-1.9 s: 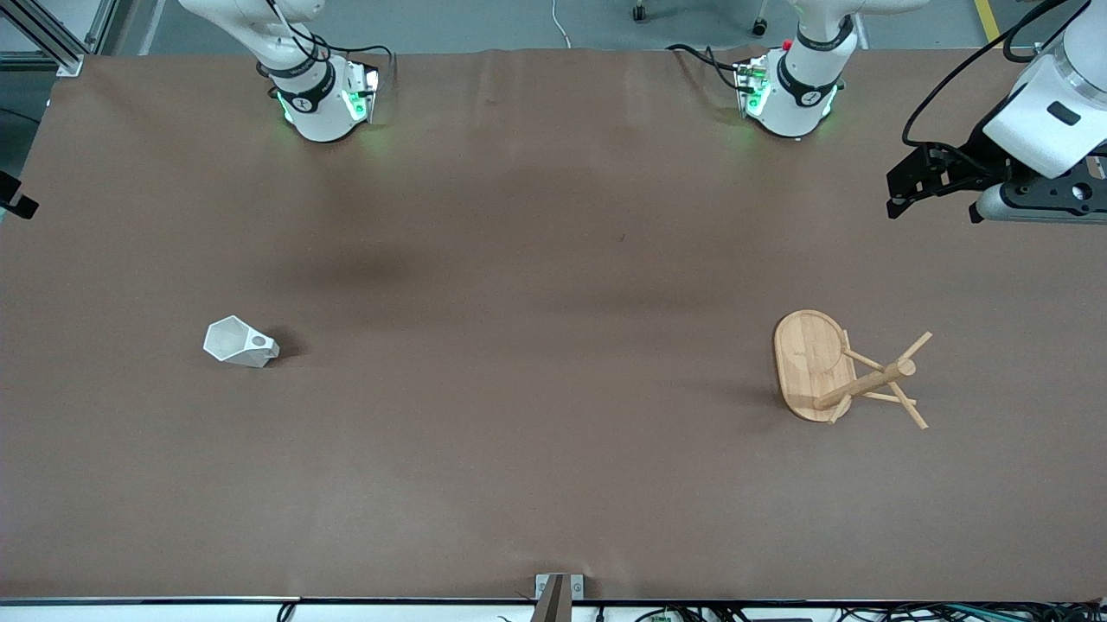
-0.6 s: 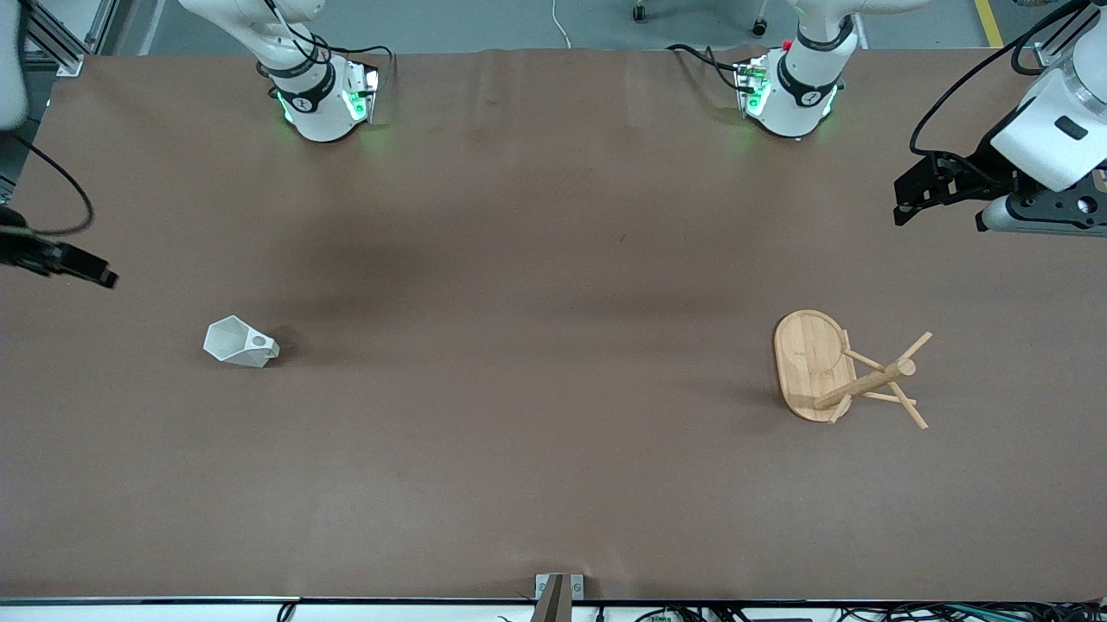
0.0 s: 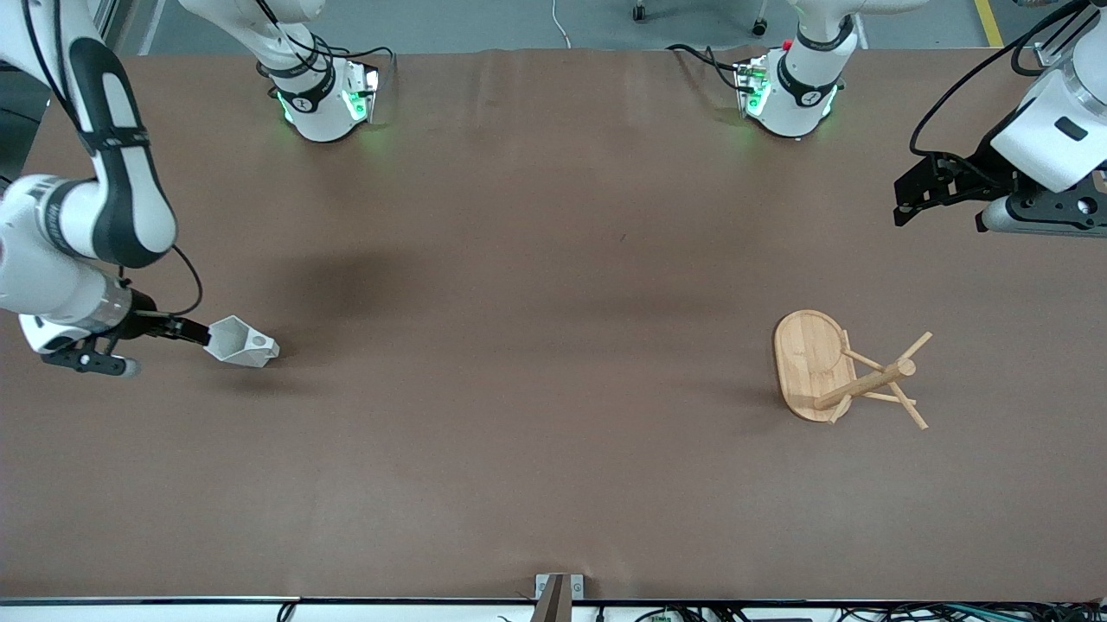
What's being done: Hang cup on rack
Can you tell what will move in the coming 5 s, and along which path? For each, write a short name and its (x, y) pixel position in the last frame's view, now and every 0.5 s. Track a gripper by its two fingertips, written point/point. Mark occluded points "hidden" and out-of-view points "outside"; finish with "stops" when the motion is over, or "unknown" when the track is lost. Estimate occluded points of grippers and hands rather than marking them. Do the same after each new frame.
white faceted cup: (239, 342) (239, 342) (236, 343) (232, 345) (269, 334) (365, 308) (454, 276) (515, 242) (521, 238) (521, 225) (518, 220)
robot's left gripper: (899, 220)/(975, 225) (899, 220)/(975, 225) (900, 220)/(976, 225) (899, 220)/(975, 225) (898, 219)/(974, 225) (852, 213)/(925, 225) (701, 201)/(765, 230) (573, 144)/(626, 186) (543, 134)/(583, 185) (530, 171)/(553, 225) (525, 187)/(546, 240)
robot's right gripper: (156, 331)/(203, 340) (179, 342)/(223, 347) (202, 343)/(221, 345) (209, 345)/(211, 346) (230, 341)/(232, 341) (355, 317)/(357, 317) (455, 282)/(456, 281) (509, 250)/(509, 249) (512, 247)/(513, 246) (515, 234)/(515, 233) (512, 222)/(513, 221)

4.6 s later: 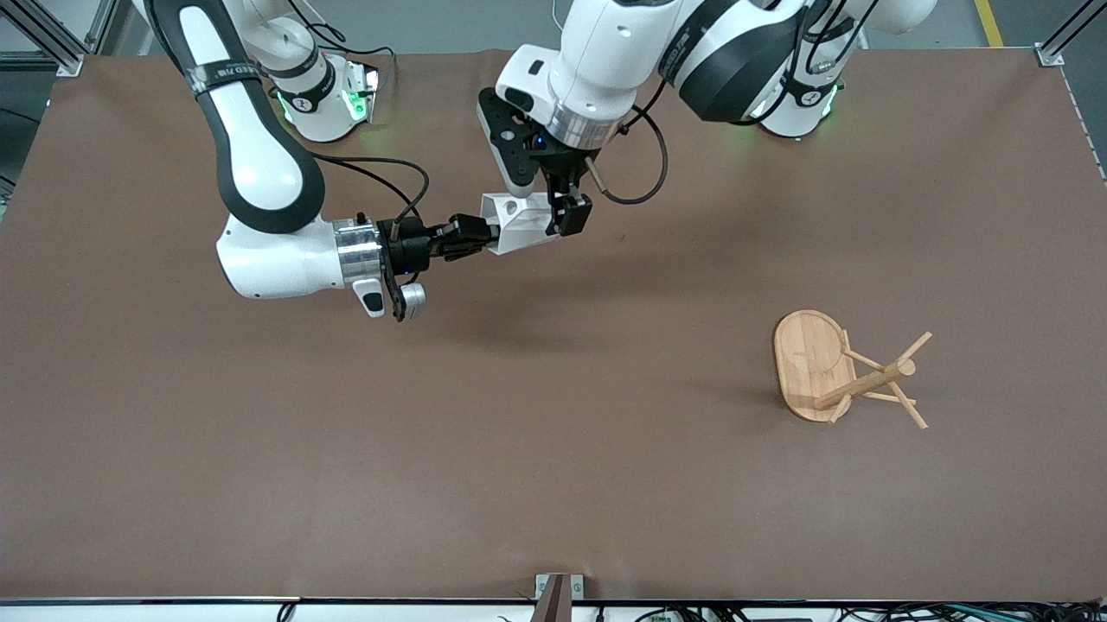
white faceted cup: (521, 223) (518, 220) (514, 217) (534, 232) (561, 254) (588, 275) (655, 304) (711, 324) (735, 321) (758, 318) (783, 330)
robot's left gripper: (529, 174)/(552, 229) (525, 187)/(546, 241) (519, 190)/(537, 234) (518, 190)/(536, 234) (541, 200)/(563, 243) (589, 239)/(621, 278) (656, 288)/(700, 317) (709, 285)/(758, 305) (755, 276)/(806, 290) (747, 283)/(793, 297) (771, 302)/(815, 316)
robot's right gripper: (515, 231)/(516, 230) (512, 222)/(512, 221) (506, 223)/(507, 222) (506, 219)/(508, 217) (452, 239)/(467, 225) (276, 287)/(312, 280) (60, 270)/(123, 275) outside/(41, 191) outside/(46, 209) outside/(55, 211) outside/(55, 208)

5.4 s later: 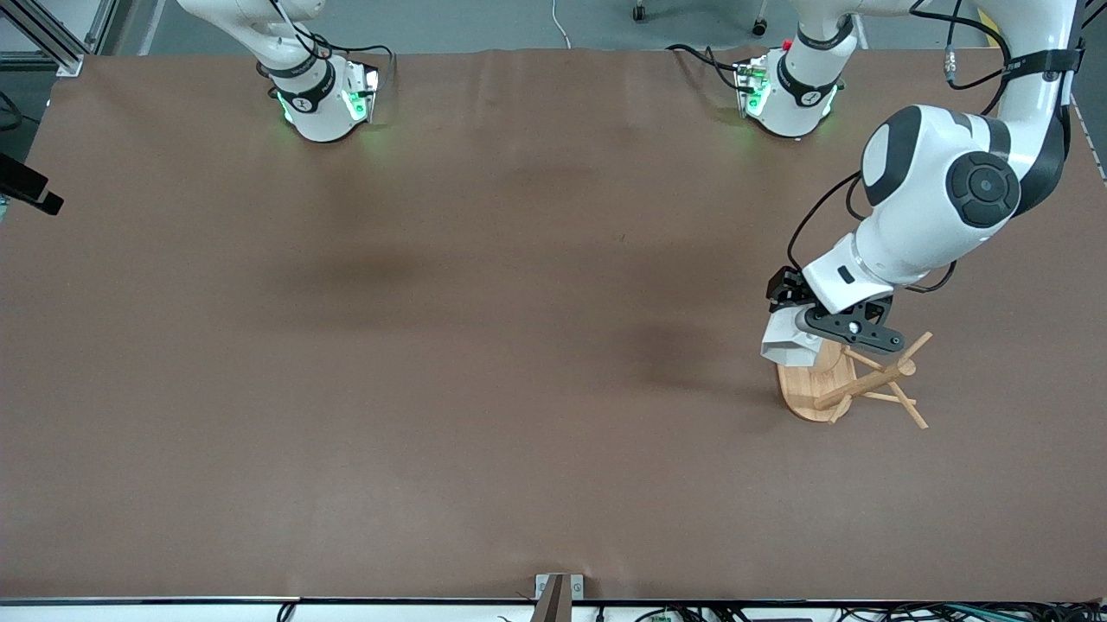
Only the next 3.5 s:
white faceted cup: (791, 335) (794, 351) (805, 358) (817, 365) (832, 374) (848, 387) stops
robot's left gripper: (775, 307)/(819, 320) (779, 321)/(822, 335) (788, 331)/(831, 345) (801, 336)/(844, 350) (812, 338)/(855, 352) (819, 340)/(873, 356) (843, 299)/(904, 317) (875, 221)/(946, 230)

